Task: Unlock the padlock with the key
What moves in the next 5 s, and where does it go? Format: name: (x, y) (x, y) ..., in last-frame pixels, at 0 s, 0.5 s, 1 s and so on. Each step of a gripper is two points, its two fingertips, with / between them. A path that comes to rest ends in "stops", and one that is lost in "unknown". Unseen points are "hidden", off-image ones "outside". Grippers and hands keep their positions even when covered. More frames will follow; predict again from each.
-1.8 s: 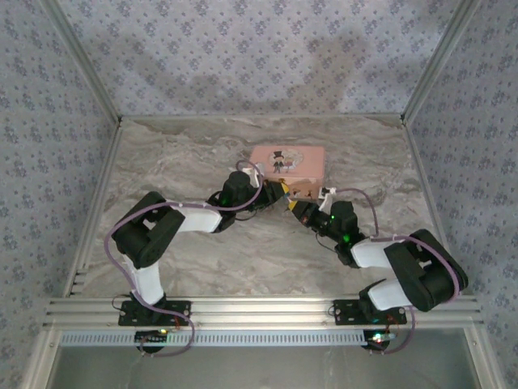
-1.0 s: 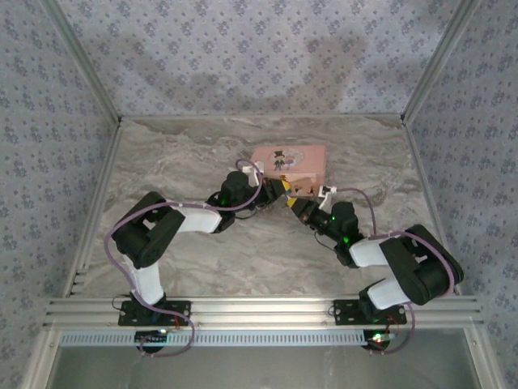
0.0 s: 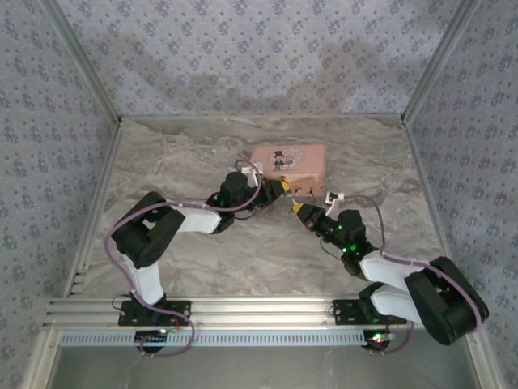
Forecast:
pink tin box: (288, 171) (288, 171) (287, 170) (287, 168) (287, 168) (287, 168) (286, 167) (284, 165) (281, 163) (279, 163) (283, 168)
small silver key: (294, 202) (292, 199) (290, 197) (289, 195) (289, 194) (289, 193) (288, 193) (287, 191) (284, 189) (283, 191) (285, 197)
robot's right gripper: (295, 207)/(295, 207) (292, 203)/(292, 203) (290, 200)/(291, 200) (289, 199)/(289, 199) (289, 197)/(289, 197) (289, 196)/(289, 197) (290, 196)/(290, 196) (288, 192)/(288, 193) (283, 191)/(283, 191) stops

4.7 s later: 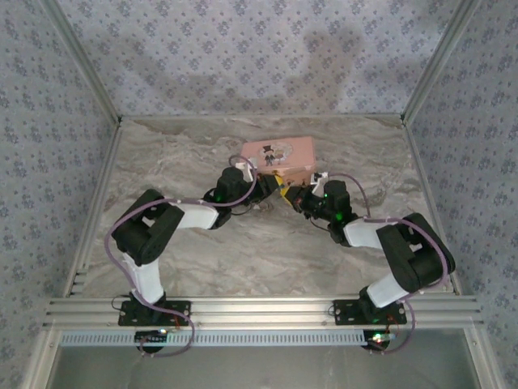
pink tin box: (278, 164) (285, 171) (292, 178) (297, 183) (297, 183) (296, 183) (294, 187) (288, 191) (285, 185) stops
small blue padlock: (281, 185) (283, 193) (286, 202) (286, 206) hidden hidden hidden (279, 222) (280, 216) hidden hidden
small silver key: (283, 191) (286, 201) (288, 210) hidden hidden hidden hidden (279, 229) (281, 225) hidden hidden
robot's left gripper: (282, 184)/(283, 183) (282, 188)/(282, 188) (287, 199)/(288, 199) (288, 206)/(289, 206) (289, 206)/(289, 205) (288, 205)/(288, 205) (286, 208)/(287, 208) (277, 222)/(279, 221) (270, 220)/(277, 218) (245, 201)/(256, 198) (237, 198)/(247, 193)
robot's right gripper: (281, 192)/(281, 192) (281, 197)/(282, 199) (290, 216)/(296, 220) (288, 211)/(300, 210) (285, 216)/(295, 213) (287, 215)/(288, 215) (282, 223)/(291, 220) (292, 231)/(300, 230) (298, 214)/(308, 214) (281, 222)/(295, 220) (277, 220)/(288, 219)

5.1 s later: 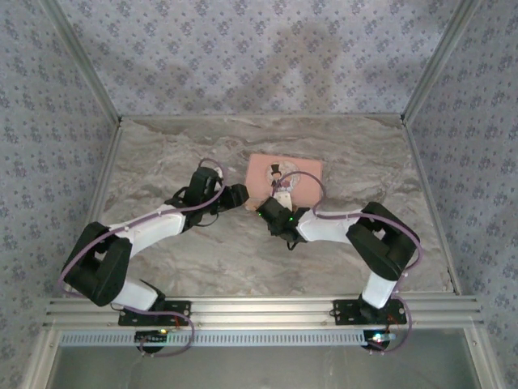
robot's left gripper: (236, 197)/(247, 193) (232, 195)/(243, 191) (234, 185)/(245, 180) (240, 188)/(250, 183) (224, 184)/(236, 179) (199, 191)/(222, 184) (171, 201)/(198, 191) (167, 205)/(193, 195) (170, 205)/(196, 195) (169, 204)/(195, 194) (136, 193)/(164, 184)
robot's right gripper: (277, 221)/(287, 219) (281, 222)/(282, 221) (282, 226)/(283, 226) (265, 222)/(266, 221) (269, 220)/(270, 220) (305, 209)/(306, 209) (337, 208)/(337, 208) (347, 208)/(348, 208) (345, 213)/(347, 214) (341, 195)/(363, 200) (349, 194)/(379, 197)

